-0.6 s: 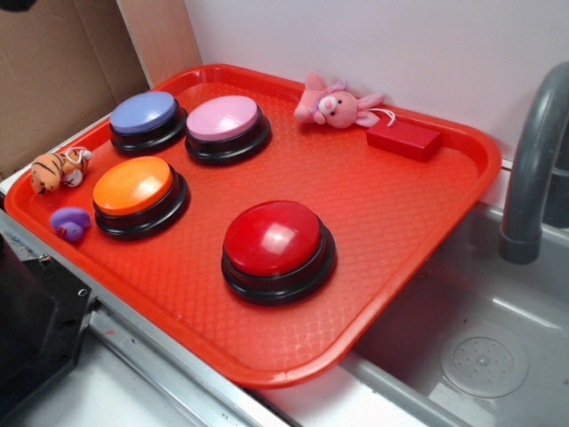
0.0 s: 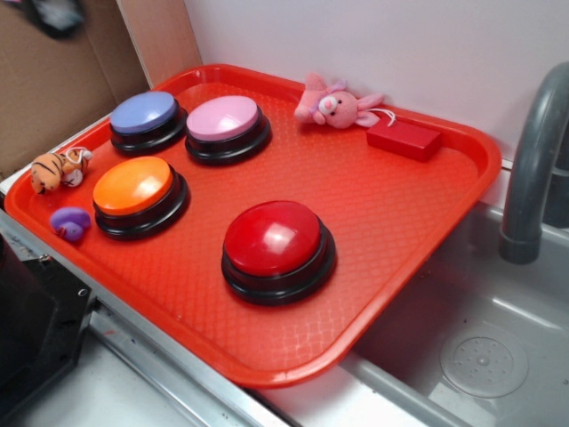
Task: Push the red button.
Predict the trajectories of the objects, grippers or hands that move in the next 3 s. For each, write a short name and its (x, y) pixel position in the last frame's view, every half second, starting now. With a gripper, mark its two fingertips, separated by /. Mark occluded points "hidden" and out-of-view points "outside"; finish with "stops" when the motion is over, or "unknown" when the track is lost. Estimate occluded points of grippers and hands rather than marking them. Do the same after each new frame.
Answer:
robot's right gripper: (44, 23)/(80, 45) (233, 125)/(234, 176) (273, 196)/(270, 254) (312, 204)/(308, 260) (248, 133)/(243, 179) (199, 21)/(194, 62) (194, 14)/(188, 53)

